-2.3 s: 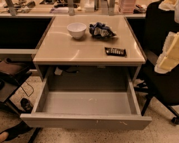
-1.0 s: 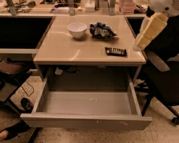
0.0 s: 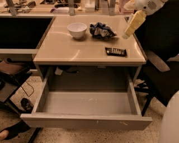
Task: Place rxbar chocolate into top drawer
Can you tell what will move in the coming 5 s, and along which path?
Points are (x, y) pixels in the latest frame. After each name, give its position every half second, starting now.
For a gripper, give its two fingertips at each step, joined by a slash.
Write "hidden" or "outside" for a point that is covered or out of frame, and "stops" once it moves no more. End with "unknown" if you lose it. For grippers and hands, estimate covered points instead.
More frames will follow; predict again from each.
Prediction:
black rxbar chocolate bar: (116, 52) (116, 52) (116, 52) (116, 52) (116, 52) (116, 52) (116, 52) (116, 53) (117, 53) (119, 53) (123, 53)
robot gripper with yellow fingers: (125, 37)/(125, 7) (124, 40)/(124, 12) (123, 48)/(122, 25) (121, 52)/(120, 31) (119, 59)/(117, 41) (118, 59)/(116, 42) (115, 56)/(114, 46) (114, 54)/(113, 48) (115, 51)/(114, 47) (117, 48)/(116, 46) (120, 47)/(120, 44)

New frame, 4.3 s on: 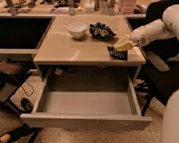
black rxbar chocolate bar: (118, 53) (121, 53) (125, 53) (116, 63) (109, 63) (111, 63) (112, 67) (112, 73) (111, 86) (112, 94) (113, 96)
robot gripper with yellow fingers: (115, 49)/(115, 47) (119, 47)/(118, 45) (123, 46)/(122, 43) (114, 58)/(113, 55) (108, 59)/(107, 57) (110, 59)/(109, 57) (111, 63)/(110, 60) (110, 69)/(110, 67) (109, 83)/(109, 80) (110, 91)/(110, 89) (110, 93)/(111, 91)

